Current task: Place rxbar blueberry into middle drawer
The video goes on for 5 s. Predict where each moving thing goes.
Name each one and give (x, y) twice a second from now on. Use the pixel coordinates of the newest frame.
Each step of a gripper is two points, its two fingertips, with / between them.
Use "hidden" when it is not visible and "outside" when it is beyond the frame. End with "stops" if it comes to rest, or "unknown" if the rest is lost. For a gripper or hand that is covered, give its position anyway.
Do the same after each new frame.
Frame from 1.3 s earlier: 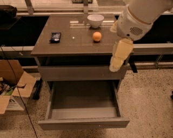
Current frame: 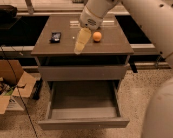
robot gripper with yellow fingers: (77, 53)/(79, 26) (73, 50)/(76, 24) (69, 49)/(73, 25) (65, 48)/(70, 26) (61, 46)/(67, 26) (57, 44)/(64, 25) (56, 44)/(62, 26) (54, 45)/(60, 27) (50, 46)/(57, 28) (49, 46)/(54, 31) (49, 43)/(52, 35)

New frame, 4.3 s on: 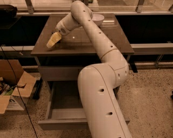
dark blue RXBAR snack bar: (55, 37) (55, 38) (55, 38) (55, 37) (54, 34) (55, 30) (58, 30) (67, 34) (77, 39) (83, 49) (86, 59)
robot gripper with yellow fingers: (48, 47)/(55, 29) (49, 44)/(53, 33) (50, 41)/(51, 38) (50, 38)/(51, 36) (50, 32)/(51, 30) (50, 28)/(51, 26) (54, 27)/(55, 25) (63, 31)/(63, 28) (72, 36)/(72, 34) (78, 47)/(79, 44) (81, 57)/(82, 54)

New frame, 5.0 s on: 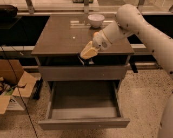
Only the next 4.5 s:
dark blue RXBAR snack bar: (86, 59) (85, 60) (84, 68) (82, 79) (81, 89) (82, 94) (80, 98) (78, 101) (78, 105) (80, 108)
robot gripper with yellow fingers: (81, 57)/(82, 54) (81, 58)/(81, 56) (80, 66)/(80, 63) (78, 76)/(78, 74) (78, 87)/(78, 85) (79, 92)/(79, 90) (77, 96)/(78, 93) (75, 99)/(76, 97) (76, 103)/(76, 101) (77, 106)/(77, 104)

